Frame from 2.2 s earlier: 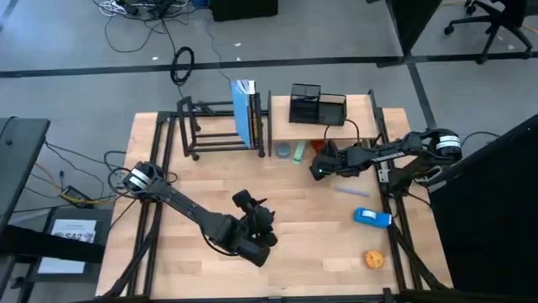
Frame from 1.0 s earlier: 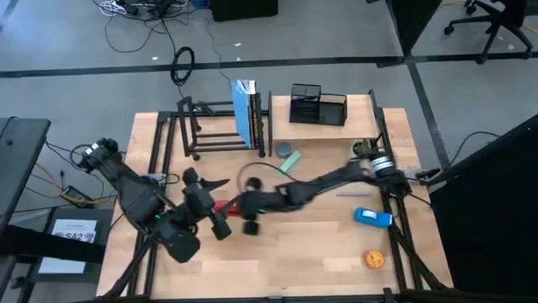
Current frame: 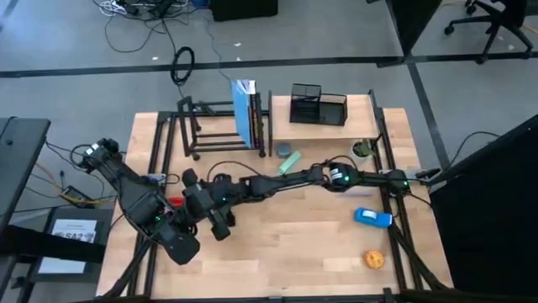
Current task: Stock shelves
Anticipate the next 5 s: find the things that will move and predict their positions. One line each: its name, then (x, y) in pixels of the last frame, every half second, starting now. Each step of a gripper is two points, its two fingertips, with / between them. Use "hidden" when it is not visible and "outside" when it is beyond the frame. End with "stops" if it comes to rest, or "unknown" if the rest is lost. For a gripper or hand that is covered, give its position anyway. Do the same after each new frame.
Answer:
mint green highlighter: (290, 162) (290, 162) hidden hidden (300, 167) (301, 169) (301, 171) (294, 178) (286, 187) hidden hidden
right gripper: (198, 209)/(198, 199) (246, 192)/(243, 177) (288, 174)/(282, 160) (286, 168)/(292, 157) (298, 173)/(304, 163) (314, 180)/(315, 165) (309, 180)/(311, 167) (299, 185)/(302, 175) (280, 198)/(283, 187) (249, 207)/(252, 197) (219, 216)/(221, 206)

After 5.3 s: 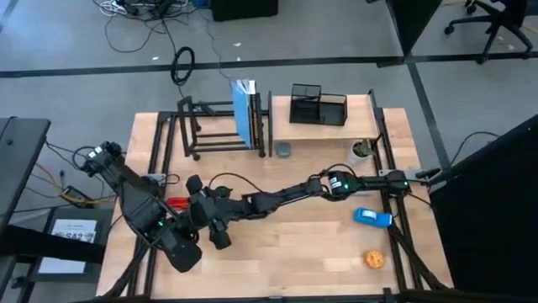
small gray-blue container: (283, 150) (283, 150) (283, 150) (283, 150) (283, 150) (283, 150) (283, 150) (281, 150) (279, 159) (263, 201) (229, 242)
right gripper: (201, 221)/(203, 212) (238, 216)/(240, 204) (276, 211)/(276, 196) (301, 202)/(303, 186) (282, 180)/(293, 169) (278, 163)/(294, 153) (276, 155)/(292, 145) (272, 155)/(287, 143) (272, 165)/(284, 152) (258, 209)/(264, 193) (222, 249)/(226, 234)

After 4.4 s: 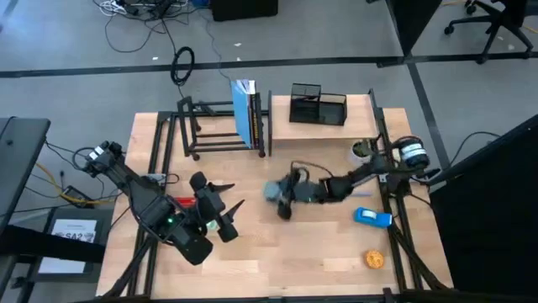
small gray-blue container: (272, 191) (229, 242) hidden hidden hidden hidden hidden hidden hidden hidden hidden
left gripper: (235, 184)/(245, 199) (236, 187)/(245, 203) (237, 189)/(246, 205) (238, 192)/(246, 208) (239, 195)/(247, 212) stops
right gripper: (266, 199)/(273, 183) (225, 250)/(230, 234) (208, 247)/(211, 232) (197, 245)/(200, 230) (223, 249)/(225, 232) (269, 248)/(275, 232) (319, 208)/(328, 193) (345, 174)/(361, 166) (350, 160)/(369, 156) (349, 156)/(367, 152) (347, 156)/(365, 150)

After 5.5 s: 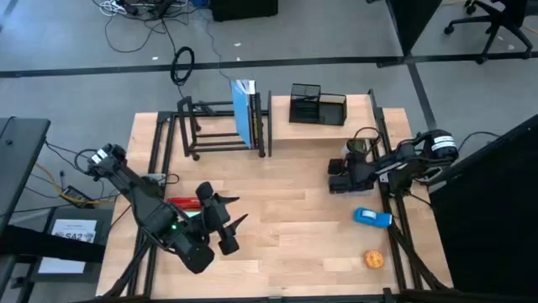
plant in white pot: (353, 149) (349, 148) (346, 147) (342, 146) (339, 144) (337, 142) (335, 141) (335, 142) (337, 146) hidden hidden
right gripper: (346, 155)/(362, 149) (343, 154)/(358, 147) (340, 154)/(354, 146) (337, 152)/(351, 144) (334, 149)/(347, 140) (332, 146)/(345, 137) (330, 145)/(342, 136) (330, 147)/(342, 138) (329, 150)/(341, 142) (319, 147)/(331, 141) (314, 146)/(326, 140)

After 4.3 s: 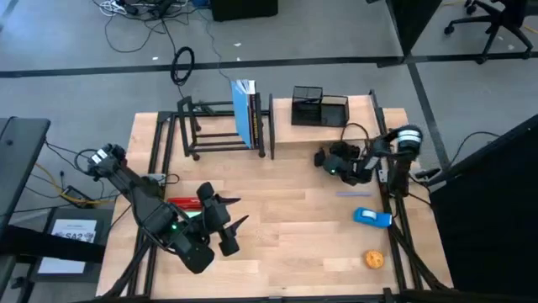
wooden shelf: (325, 122) (325, 121) (324, 120) (324, 119) (323, 118) (323, 116) (322, 114) stops
black mesh desk organizer: (320, 108) (319, 106) (318, 105) (317, 103) (317, 101) (316, 99) (316, 96) stops
right gripper: (321, 147)/(334, 141) (316, 147)/(328, 140) (310, 146)/(322, 139) (306, 145)/(318, 137) (305, 141)/(318, 134) (305, 136)/(318, 131) (302, 133)/(316, 128) stops

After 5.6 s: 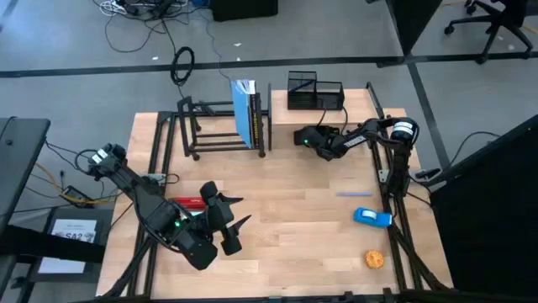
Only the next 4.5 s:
wooden shelf: (322, 110) (322, 110) (322, 107) (323, 105) (323, 105) (323, 105) (322, 115) (321, 122) stops
black mesh desk organizer: (315, 92) (315, 92) (315, 89) (315, 87) (315, 87) (315, 87) (315, 98) (315, 106) stops
right gripper: (298, 130)/(312, 123) (300, 128)/(313, 122) (299, 126)/(312, 119) (298, 124)/(311, 117) (298, 125)/(312, 118) (299, 127)/(313, 119) (299, 143)/(312, 136) (308, 175)/(317, 164) (311, 167)/(316, 150) (306, 128)/(309, 111)

